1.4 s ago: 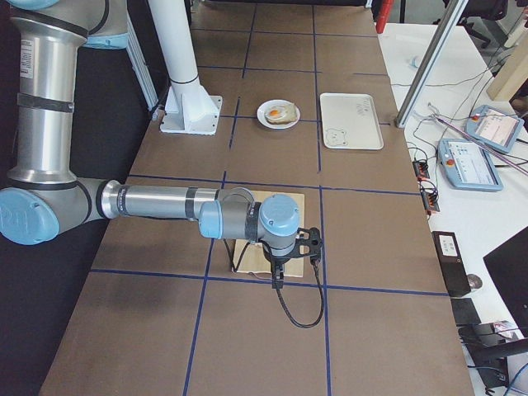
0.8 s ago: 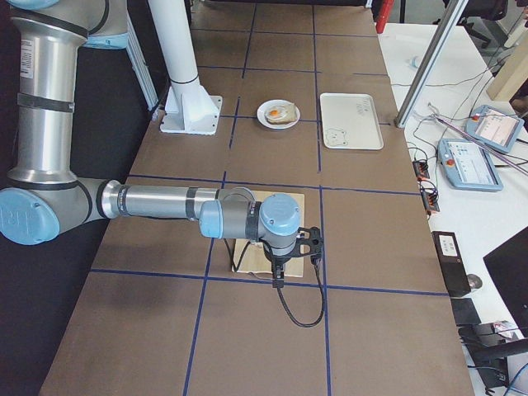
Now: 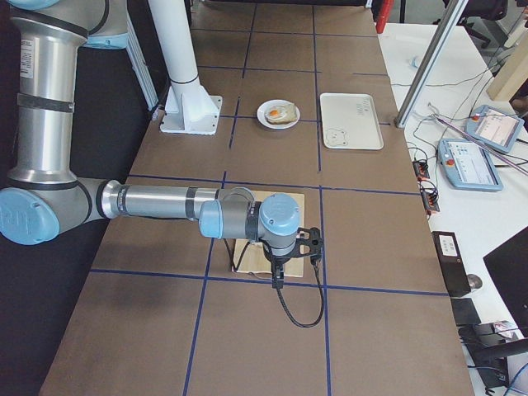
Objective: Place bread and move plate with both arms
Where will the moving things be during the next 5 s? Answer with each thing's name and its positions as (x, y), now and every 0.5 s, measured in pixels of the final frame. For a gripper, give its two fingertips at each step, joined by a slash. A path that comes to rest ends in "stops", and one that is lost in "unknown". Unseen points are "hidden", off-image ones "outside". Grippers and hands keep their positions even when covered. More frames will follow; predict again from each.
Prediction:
robot's right gripper: (278, 251)/(278, 280) (278, 250)/(278, 280) (282, 243)/(283, 273) (283, 238)/(284, 268) (280, 236)/(278, 265) (276, 233)/(272, 259) (270, 237)/(267, 261) (271, 234)/(268, 256) (270, 236)/(268, 256) (268, 239)/(267, 255) (268, 241)/(267, 253)

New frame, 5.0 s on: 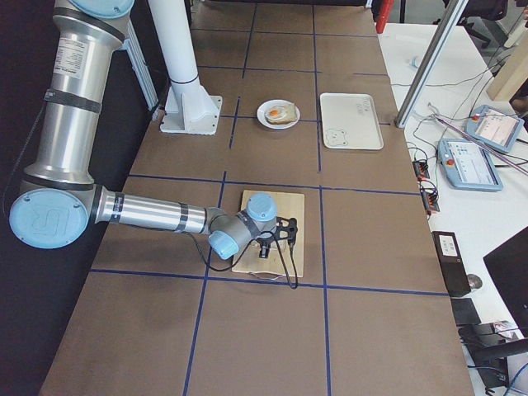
plain bread slice: (266, 238) (266, 234) (267, 231) (273, 207) (284, 163) (295, 119) (290, 114) (284, 111) (279, 108) stops
robot's right gripper: (268, 241)/(267, 253) (268, 246)/(267, 248) (268, 241)/(268, 242) (270, 220)/(270, 221) (289, 183)/(289, 183) (305, 130)/(304, 131) (288, 102)/(288, 103) (284, 106)/(284, 106) (283, 111)/(283, 112) (279, 114)/(279, 114) (278, 114)/(278, 116)

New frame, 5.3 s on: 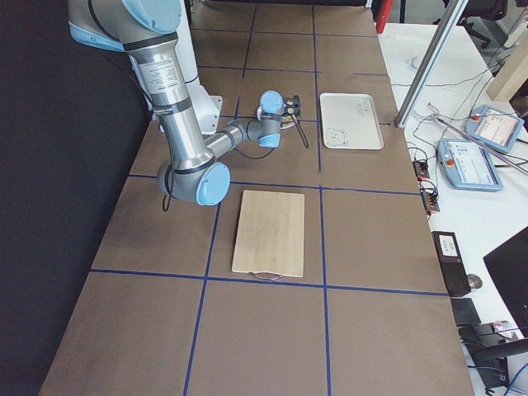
robot's left gripper: outside outside outside/(300, 6) (301, 17)/(302, 21) (303, 30)/(306, 31) (301, 47)/(306, 45) (298, 64)/(303, 59) (285, 81)/(289, 77) (276, 92)/(279, 89) (275, 99)/(278, 97) (273, 102)/(275, 100)
robot's right gripper: (280, 109)/(281, 121) (297, 110)/(297, 130) (313, 128)/(315, 147) (322, 148)/(325, 167) (317, 162)/(324, 180) (311, 173)/(317, 194) (311, 175)/(316, 196) (310, 174)/(315, 195) (309, 174)/(313, 195) (308, 176)/(312, 197) (307, 178)/(311, 199)

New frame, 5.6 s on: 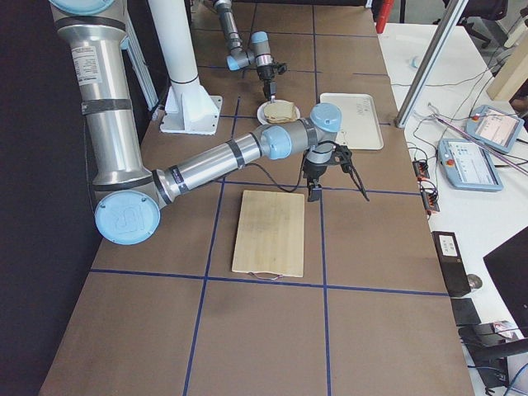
plain bread slice: (279, 110) (279, 110) (279, 110) (280, 111) (284, 112) (306, 107) (329, 102) (345, 100) (350, 104) (354, 109) (355, 110)
white plate with egg toast: (278, 114) (278, 114) (278, 114) (279, 114) (282, 113) (304, 109) (326, 105) (343, 103) (347, 108) (351, 112) (351, 113)
robot's left gripper: (271, 106)/(273, 105) (270, 107)/(272, 105) (271, 108)/(273, 107) (272, 108)/(272, 107) (273, 105)/(273, 105) (284, 99)/(284, 98) (304, 93)/(304, 93) (332, 97)/(333, 97) (341, 103)/(341, 103) (337, 107)/(340, 105) (325, 100)/(337, 92)

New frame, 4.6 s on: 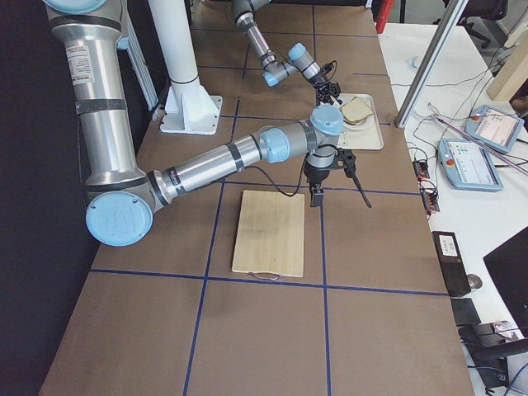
robot's left gripper: (336, 107)/(340, 104) (324, 97)/(336, 89) (321, 65)/(332, 62) (319, 25)/(325, 26) (309, 7)/(311, 13) outside/(299, 6) outside stops
robot's right gripper: (310, 183)/(313, 205) (310, 184)/(313, 206) (309, 187)/(312, 209) (304, 203)/(309, 226) (291, 221)/(294, 248) (275, 239)/(276, 267) (270, 252)/(272, 281) (271, 253)/(273, 283) (270, 254)/(272, 284) (267, 259)/(267, 289) (272, 257)/(272, 287)

